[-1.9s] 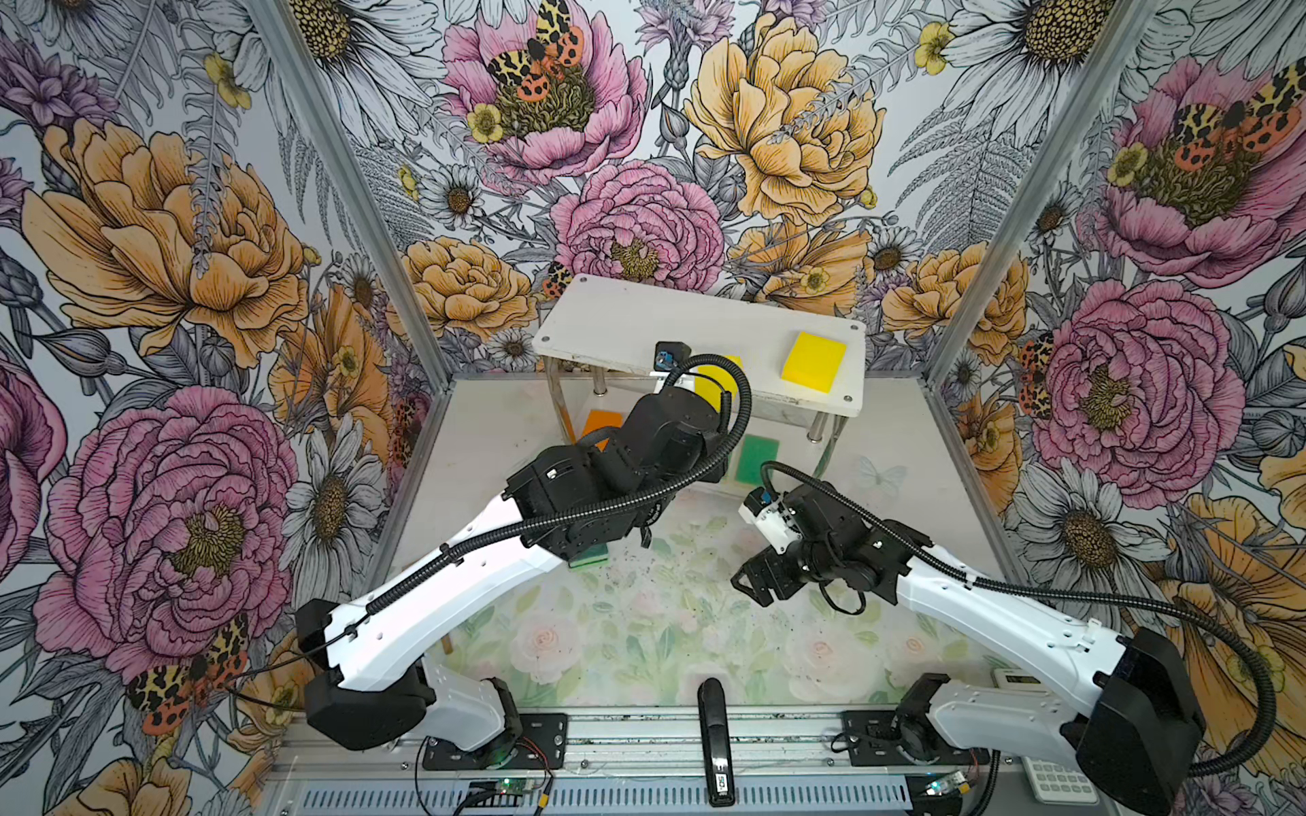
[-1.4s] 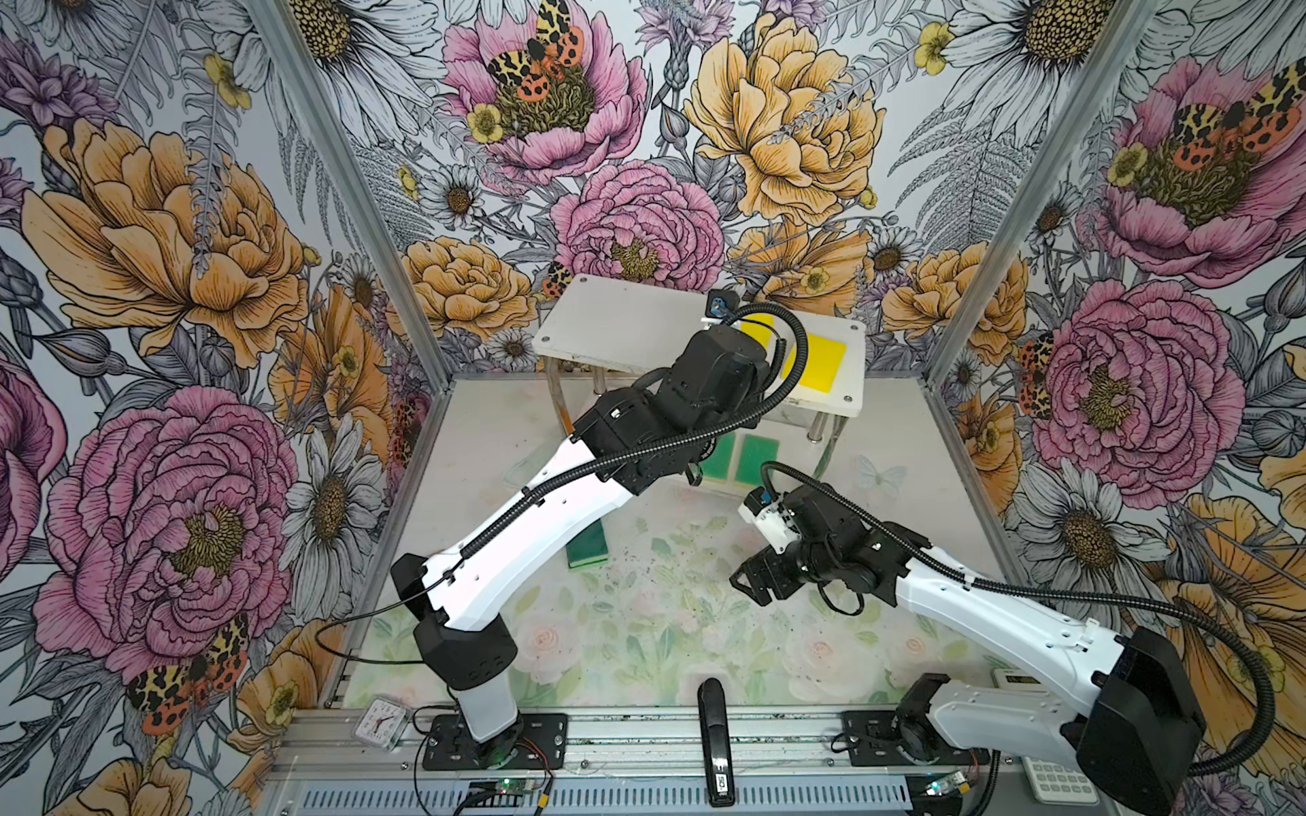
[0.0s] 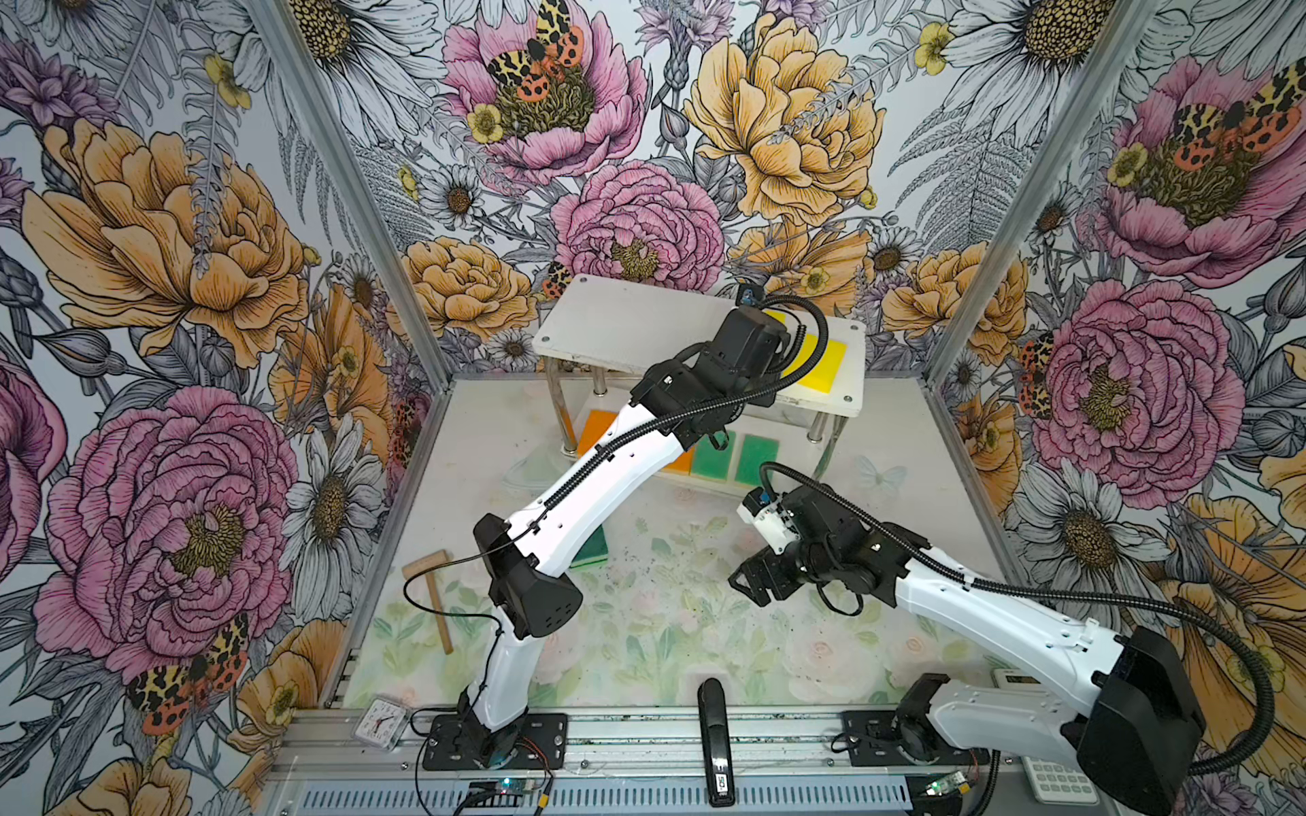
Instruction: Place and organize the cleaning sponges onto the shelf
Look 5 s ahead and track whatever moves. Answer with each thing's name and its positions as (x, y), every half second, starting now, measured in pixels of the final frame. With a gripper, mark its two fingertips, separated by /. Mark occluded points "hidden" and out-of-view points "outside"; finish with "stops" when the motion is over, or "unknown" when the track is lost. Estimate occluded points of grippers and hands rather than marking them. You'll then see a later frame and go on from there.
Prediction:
robot's left gripper: (729, 356)/(769, 363) (727, 357)/(771, 365) (721, 358)/(768, 365) (719, 358)/(771, 365) (714, 349)/(773, 355) (676, 370)/(746, 379) (576, 501)/(636, 489) (563, 535)/(614, 515) (575, 537)/(625, 519) (570, 536)/(622, 521) (558, 546)/(609, 529)

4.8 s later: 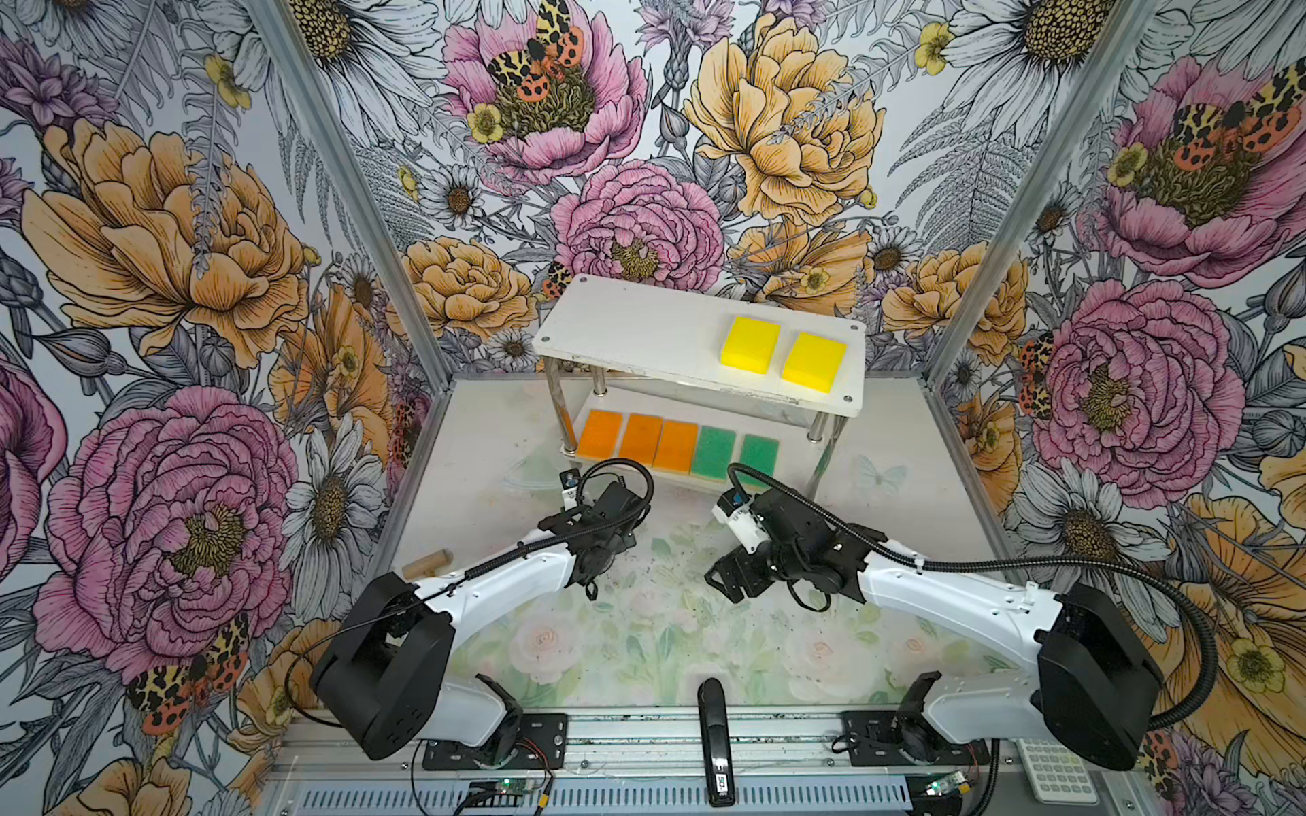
dark green sponge: hidden hidden hidden hidden hidden hidden hidden (621, 397) (657, 339) (688, 319) (699, 328)
robot's left gripper: (561, 541)/(612, 524) (557, 550)/(608, 535) (562, 550)/(606, 536) (567, 549)/(606, 536) (570, 539)/(605, 527) (574, 522)/(609, 511) (585, 480)/(624, 473) (597, 427)/(638, 424) (637, 362)/(680, 367) (655, 330)/(697, 335) (668, 344)/(710, 351)

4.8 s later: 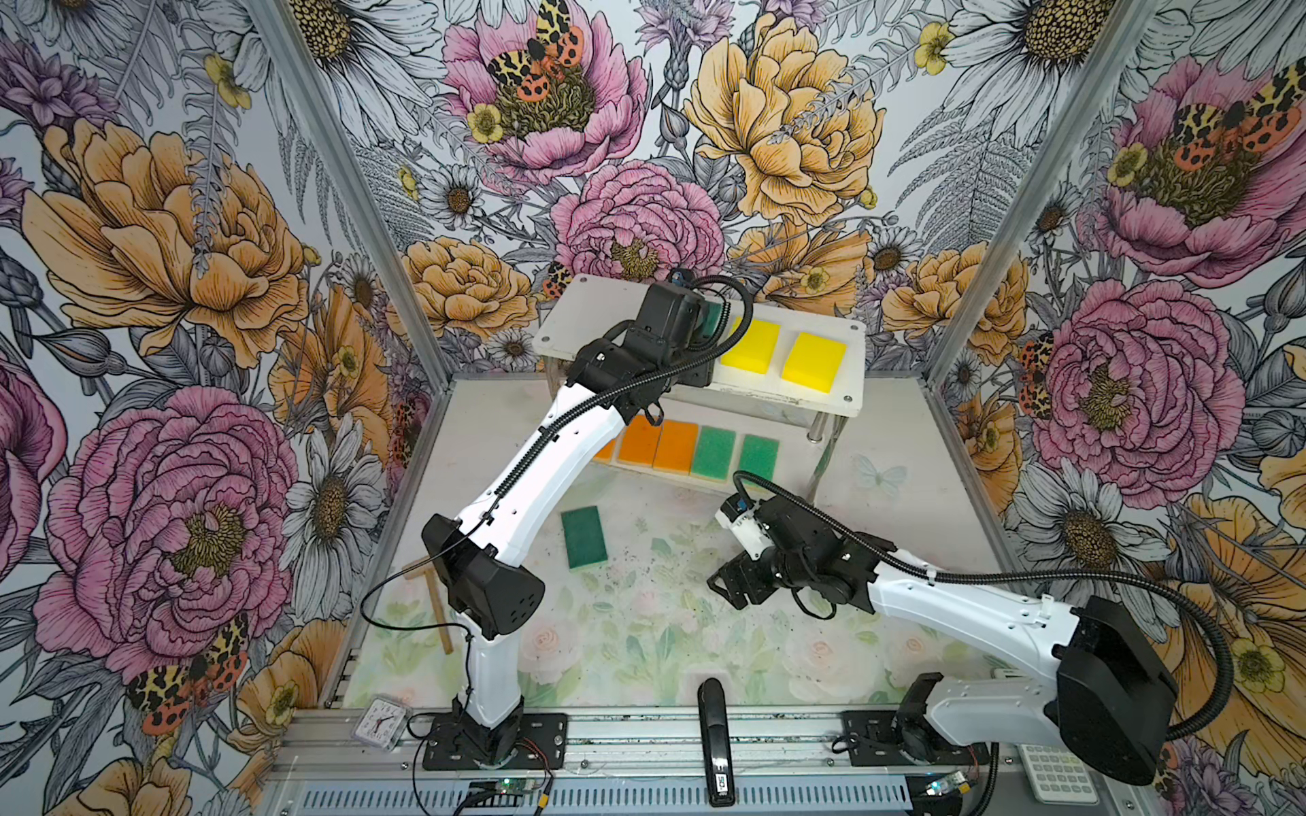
robot's left gripper: (667, 344)/(707, 350) (670, 341)/(712, 346) (663, 337)/(712, 342) (660, 332)/(716, 337) (625, 341)/(694, 347) (568, 461)/(631, 456) (556, 526)/(612, 512) (565, 554)/(617, 537) (567, 561)/(618, 545) stops

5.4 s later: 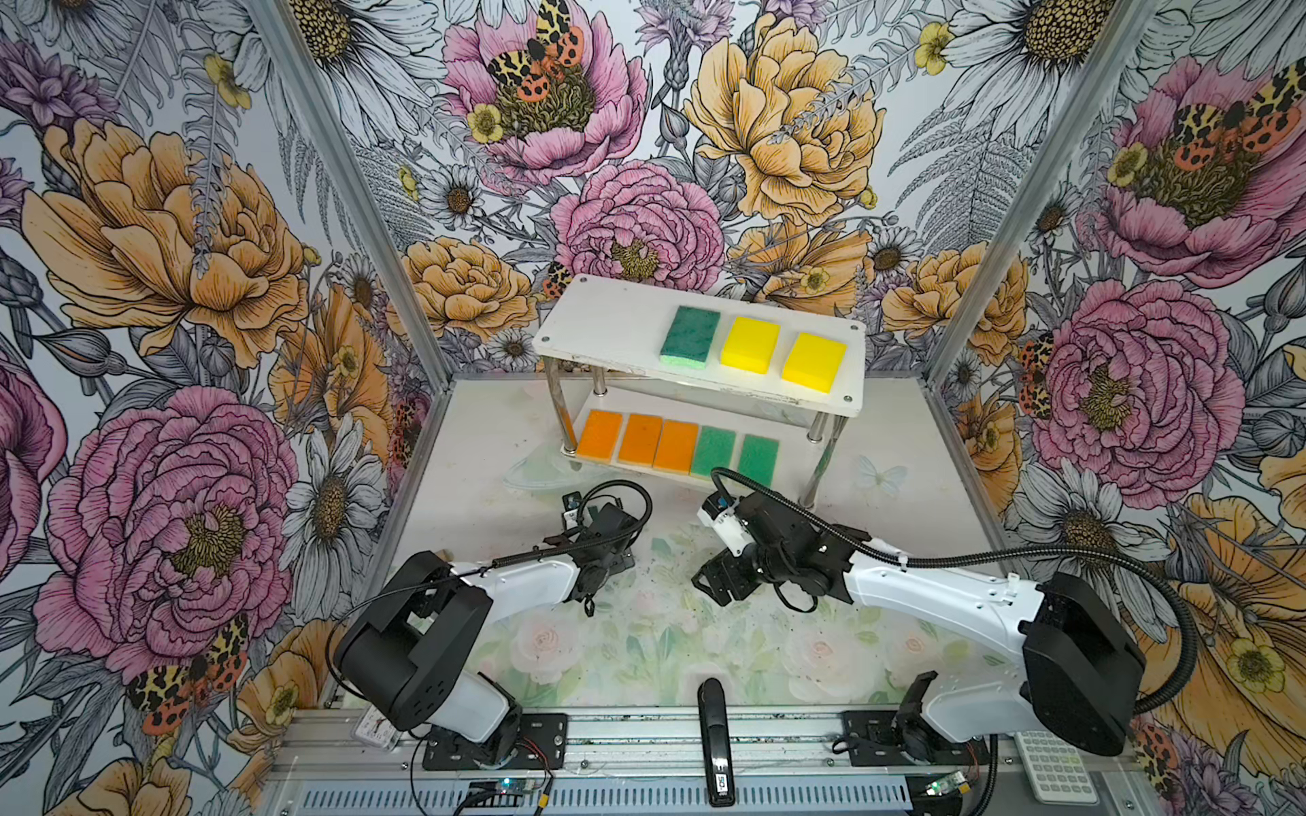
dark green sponge: hidden hidden hidden (579, 492) (573, 443) (573, 361) (591, 305) (618, 297) (627, 305) (626, 312) (624, 318)
robot's left gripper: (568, 563)/(616, 547) (576, 559)/(606, 549) (576, 561)/(605, 551) (570, 532)/(600, 523) (559, 488)/(593, 480) (554, 402)/(594, 399) (572, 339)/(610, 338) (603, 324)/(638, 324) (610, 332)/(645, 333) (601, 333)/(643, 336) (595, 333)/(645, 337)

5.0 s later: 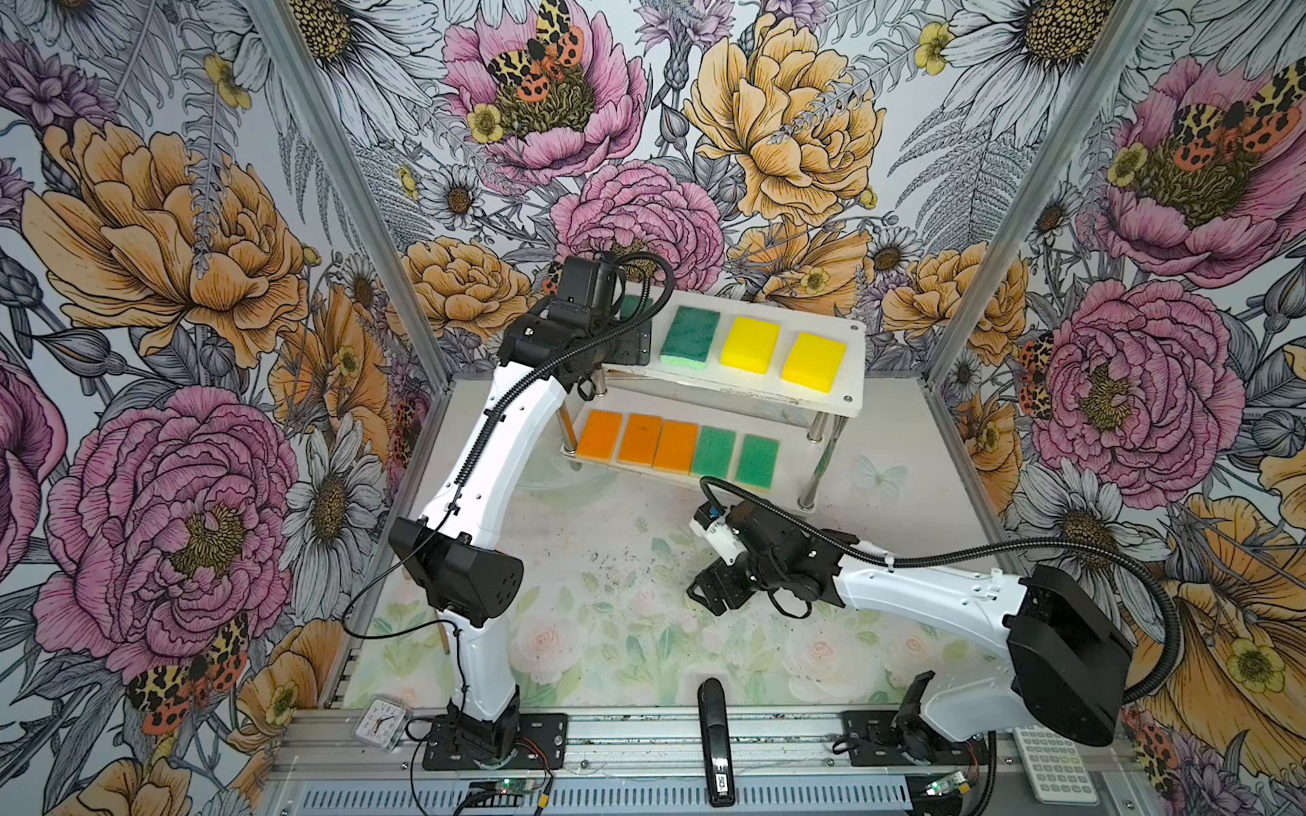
robot's left gripper: (595, 333)/(645, 337) (541, 328)/(607, 333) (481, 413)/(549, 410) (490, 454)/(553, 454) (485, 481)/(544, 476) (475, 487)/(534, 479) (483, 483)/(539, 477) (488, 482)/(542, 477) (495, 480)/(547, 477) stops
robot's right gripper: (689, 593)/(720, 567) (692, 583)/(723, 555) (768, 490)/(799, 464) (802, 477)/(842, 458) (820, 483)/(869, 472) (847, 474)/(903, 471) (885, 479)/(939, 490) (883, 480)/(933, 492) (887, 475)/(933, 489) (860, 474)/(905, 481) (859, 472)/(907, 480)

